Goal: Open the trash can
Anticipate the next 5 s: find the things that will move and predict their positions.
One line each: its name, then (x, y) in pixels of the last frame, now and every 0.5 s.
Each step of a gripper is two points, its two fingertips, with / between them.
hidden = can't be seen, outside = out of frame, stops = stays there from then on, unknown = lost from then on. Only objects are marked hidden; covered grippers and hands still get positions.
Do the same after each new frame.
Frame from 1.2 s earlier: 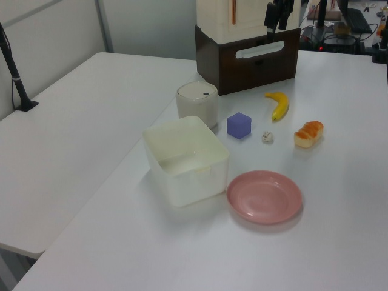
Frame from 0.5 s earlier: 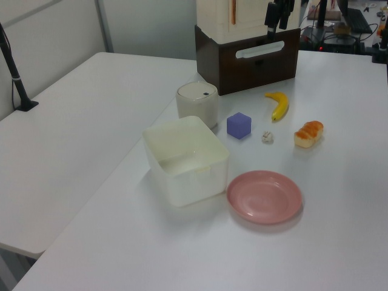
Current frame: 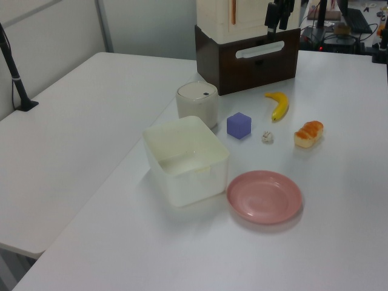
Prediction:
gripper: (282, 30)/(271, 40) (282, 31)/(271, 40) (282, 31)/(271, 40) (282, 31)/(271, 40) (282, 31)/(271, 40) (282, 31)/(271, 40) (280, 37)/(271, 45) (250, 49)/(250, 49) (223, 65)/(223, 65) (210, 79)/(210, 79) (205, 88)/(205, 88)

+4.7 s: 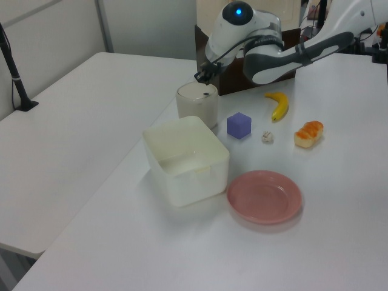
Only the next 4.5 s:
small white lidded trash can: (198, 105) (198, 105) (198, 105) (198, 105) (196, 99) stops
gripper: (207, 82)/(207, 82) (205, 90)/(205, 90) (205, 92)/(205, 92) (205, 92)/(205, 92) (206, 73)/(205, 73) (219, 34)/(219, 34) (254, 47)/(254, 47) (286, 28)/(283, 31) (292, 22)/(282, 31) (294, 21)/(284, 28)

